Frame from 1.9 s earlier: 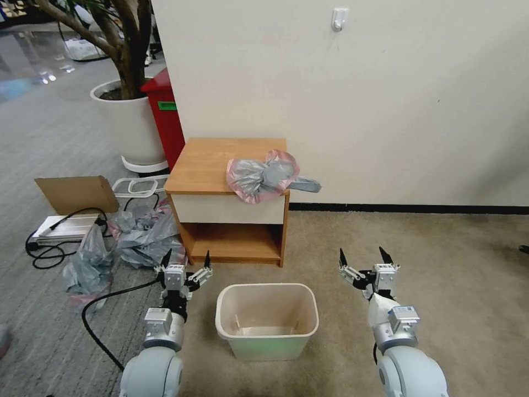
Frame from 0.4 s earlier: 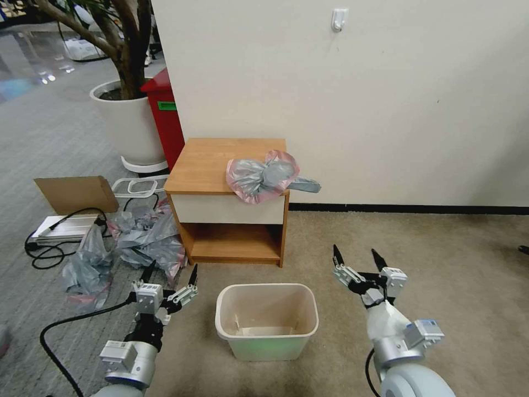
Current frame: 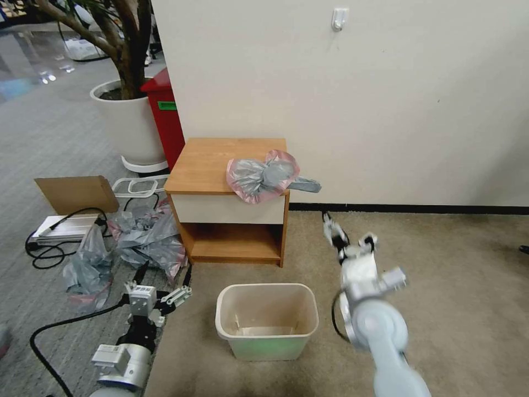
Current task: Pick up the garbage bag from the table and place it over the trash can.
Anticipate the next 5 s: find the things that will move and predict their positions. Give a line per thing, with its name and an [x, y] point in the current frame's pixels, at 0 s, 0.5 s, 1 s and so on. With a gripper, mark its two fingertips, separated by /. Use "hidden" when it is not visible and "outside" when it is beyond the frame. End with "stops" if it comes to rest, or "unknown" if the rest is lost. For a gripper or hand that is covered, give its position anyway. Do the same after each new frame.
gray garbage bag with pink edge: [266, 176] [266, 176] [266, 176] [262, 180] [258, 183] [245, 227] [232, 278] [226, 297] [220, 300] [222, 301] [228, 301]
robot's left gripper: [150, 261]/[191, 265] [143, 264]/[186, 267] [140, 268]/[183, 270] [140, 270]/[183, 272] [139, 271]/[182, 272] [136, 270]/[180, 269] [117, 261]/[163, 257] [126, 262]/[171, 258] [134, 260]/[179, 258] [163, 269]/[205, 274] [219, 283]/[255, 309]
robot's right gripper: [338, 228]/[324, 210] [318, 203]/[312, 181] [309, 192]/[305, 177] [307, 186]/[305, 180] [306, 182]/[306, 182] [290, 217]/[290, 217] [276, 286]/[276, 286] [268, 299]/[268, 299] [270, 298]/[261, 297] [287, 294]/[260, 292] [297, 279]/[265, 277]

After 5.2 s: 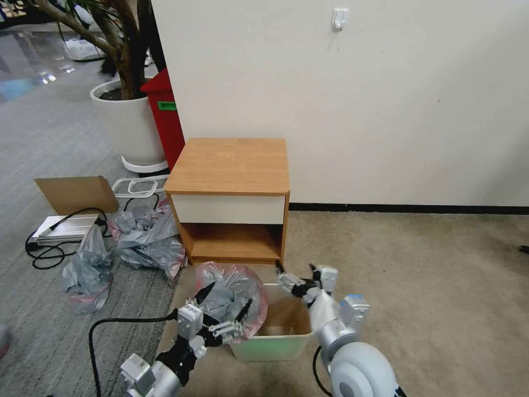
gray garbage bag with pink edge: [230, 302] [226, 302] [224, 302] [224, 302] [225, 301] [229, 303] [235, 306] [241, 308] [239, 306] [233, 298] [235, 296]
pale green trash can: [267, 320] [267, 320] [267, 320] [267, 320] [267, 320] [267, 320] [267, 320] [268, 321] [266, 316] [262, 307] [267, 306]
robot's left gripper: [217, 283]/[252, 301] [207, 295]/[241, 296] [195, 289]/[231, 286] [194, 300]/[230, 297] [191, 297]/[227, 294] [192, 307]/[227, 303] [205, 306]/[233, 303] [222, 308]/[237, 308] [225, 304]/[227, 304] [216, 283]/[219, 283] [220, 277]/[223, 277]
robot's right gripper: [308, 266]/[276, 263] [334, 267]/[301, 258] [337, 271]/[304, 262] [344, 269]/[312, 259] [346, 268]/[314, 258] [346, 271]/[314, 261] [350, 273]/[317, 263] [350, 275]/[317, 264] [347, 275]/[314, 264] [283, 278]/[248, 292] [273, 284]/[241, 297]

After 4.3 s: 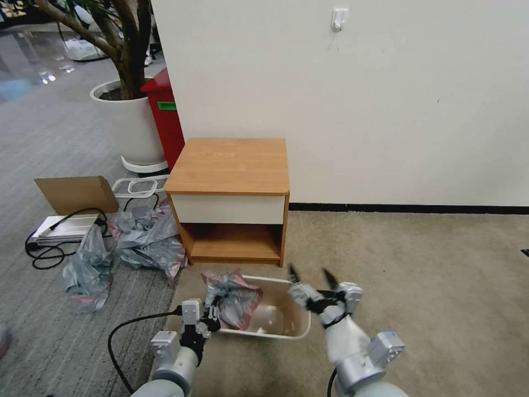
gray garbage bag with pink edge: [232, 299] [234, 297] [236, 294] [238, 293] [239, 293] [238, 292] [236, 291] [247, 280] [259, 276] [259, 273] [254, 268]
pale green trash can: [260, 307] [265, 306] [270, 306] [274, 305] [274, 306] [273, 305] [271, 304] [272, 312] [270, 307] [268, 301] [261, 294]
robot's left gripper: [217, 292]/[219, 292] [219, 278]/[222, 278] [223, 277]/[226, 277] [226, 279]/[228, 279] [226, 278]/[228, 279] [226, 278]/[228, 279] [223, 279]/[226, 279] [225, 281]/[228, 281] [223, 275]/[226, 276] [220, 272]/[222, 273] [209, 268]/[211, 268]
robot's right gripper: [323, 270]/[290, 265] [266, 288]/[233, 307] [279, 281]/[248, 292] [270, 279]/[245, 287] [261, 284]/[252, 288] [257, 285]/[257, 285] [250, 283]/[250, 283] [281, 259]/[280, 259] [306, 261]/[305, 261] [319, 265]/[317, 267] [335, 258]/[317, 267]

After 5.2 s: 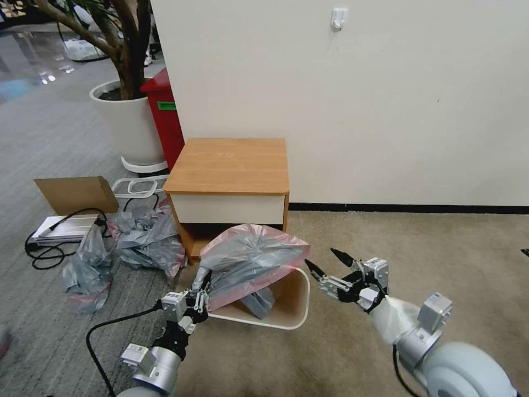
gray garbage bag with pink edge: [251, 265] [254, 265] [257, 265] [258, 265] [257, 266] [254, 267] [248, 264] [242, 264] [237, 266] [232, 268] [235, 271]
pale green trash can: [258, 291] [260, 293] [263, 294] [264, 295] [263, 295] [259, 292] [250, 284] [244, 276] [242, 273] [241, 269] [238, 269]
robot's left gripper: [208, 270]/[211, 270] [211, 268]/[214, 269] [213, 269]/[216, 270] [218, 274]/[220, 274] [217, 274]/[219, 274] [210, 272]/[212, 272] [203, 269]/[206, 269] [195, 267]/[198, 267] [189, 265]/[192, 265] [194, 266]/[197, 265] [195, 271]/[197, 270]
robot's right gripper: [329, 253]/[302, 263] [296, 289]/[267, 290] [282, 280]/[255, 280] [269, 277]/[251, 277] [262, 277]/[258, 277] [267, 278]/[267, 278] [268, 282]/[268, 282] [268, 289]/[268, 289] [273, 300]/[272, 300] [274, 301]/[274, 301] [285, 299]/[283, 300]

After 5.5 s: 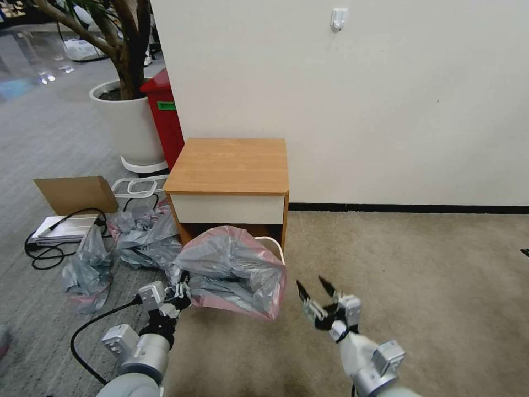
gray garbage bag with pink edge: [230, 272] [233, 274] [236, 275] [237, 274] [240, 275] [243, 277] [246, 280] [248, 282] [250, 284] stops
pale green trash can: [231, 270] [233, 272] [236, 273] [237, 274] [240, 276] [243, 278] [246, 280] [249, 282] [251, 283] stops
robot's left gripper: [185, 268]/[188, 267] [189, 268]/[191, 267] [193, 269]/[196, 268] [194, 271]/[196, 270] [192, 269]/[195, 268] [196, 266]/[198, 265] [201, 263]/[204, 263] [204, 263]/[207, 263] stops
robot's right gripper: [320, 280]/[299, 285] [311, 264]/[278, 275] [303, 264]/[278, 274] [294, 259]/[288, 262] [300, 260]/[286, 269] [297, 259]/[277, 283] [295, 265]/[277, 290] [297, 274]/[281, 298] [295, 278]/[282, 295] [287, 288]/[286, 290] [285, 282]/[285, 282]

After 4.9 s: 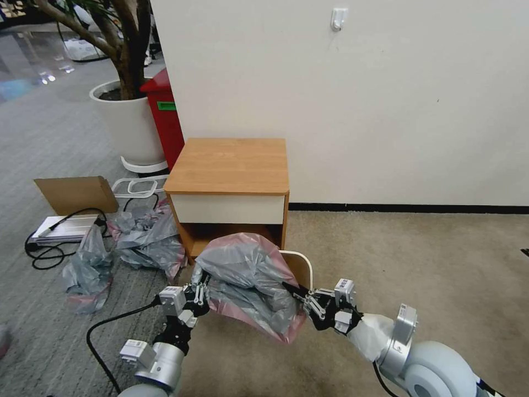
gray garbage bag with pink edge: [251, 285] [250, 285] [252, 283] [256, 278] [258, 273] [252, 265] [253, 263] [260, 267] stops
pale green trash can: [254, 283] [254, 283] [252, 283] [254, 278] [257, 271] [252, 265] [253, 263] [259, 265] [257, 269] [257, 268] [260, 265]
robot's left gripper: [207, 263]/[209, 263] [207, 264]/[210, 264] [204, 265]/[207, 265] [204, 264]/[206, 264] [212, 261]/[214, 261] [203, 255]/[205, 254] [203, 261]/[205, 260] [218, 269]/[219, 267] [217, 273]/[220, 271] [210, 268]/[212, 266] [219, 262]/[221, 259]
robot's right gripper: [285, 284]/[285, 284] [287, 282]/[286, 282] [293, 269]/[293, 269] [306, 254]/[306, 254] [313, 252]/[313, 252] [311, 256]/[311, 256] [315, 252]/[315, 252] [315, 252]/[315, 252] [314, 250]/[313, 250] [314, 253]/[314, 253] [311, 256]/[311, 256]

